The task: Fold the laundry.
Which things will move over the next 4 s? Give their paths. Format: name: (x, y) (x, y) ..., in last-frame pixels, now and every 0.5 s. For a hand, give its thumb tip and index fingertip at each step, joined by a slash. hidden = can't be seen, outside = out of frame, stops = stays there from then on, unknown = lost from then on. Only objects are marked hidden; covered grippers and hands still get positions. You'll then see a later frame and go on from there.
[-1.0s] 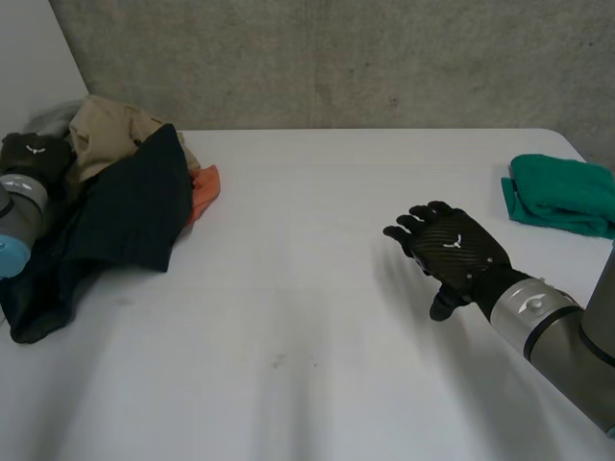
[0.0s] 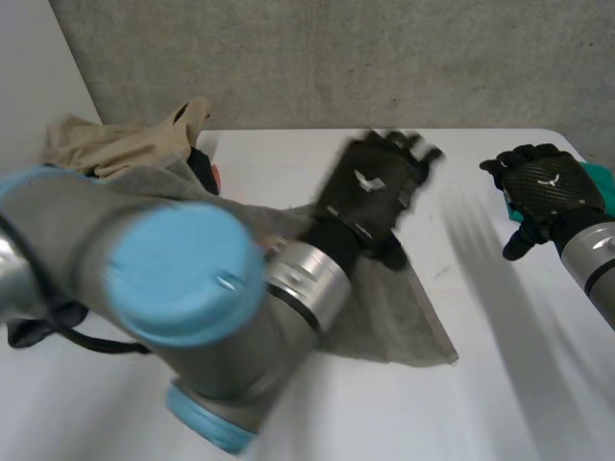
gray towel: (272, 265) (272, 265) (272, 265) (272, 265) (279, 262) (356, 302) (381, 318) stops
tan garment: (131, 148) (131, 148) (131, 148) (131, 148) (131, 148) (131, 148) (131, 148) (130, 142) (123, 136)
dark navy garment: (104, 229) (104, 229) (104, 229) (104, 229) (104, 229) (104, 229) (104, 229) (88, 235) (83, 232)
left robot hand: (403, 266)/(441, 152) (160, 287)/(198, 205) (174, 254)/(201, 194) (180, 290)/(221, 218) (205, 248)/(230, 185) (390, 290)/(400, 228) (241, 276)/(266, 198) (141, 209)/(140, 163) (122, 190)/(113, 153)
right robot hand: (507, 256)/(480, 165) (404, 353)/(349, 266) (386, 359)/(343, 273) (426, 310)/(395, 221) (426, 315)/(395, 227) (455, 275)/(436, 184) (458, 279)/(436, 189) (456, 291)/(430, 202) (453, 291)/(427, 201)

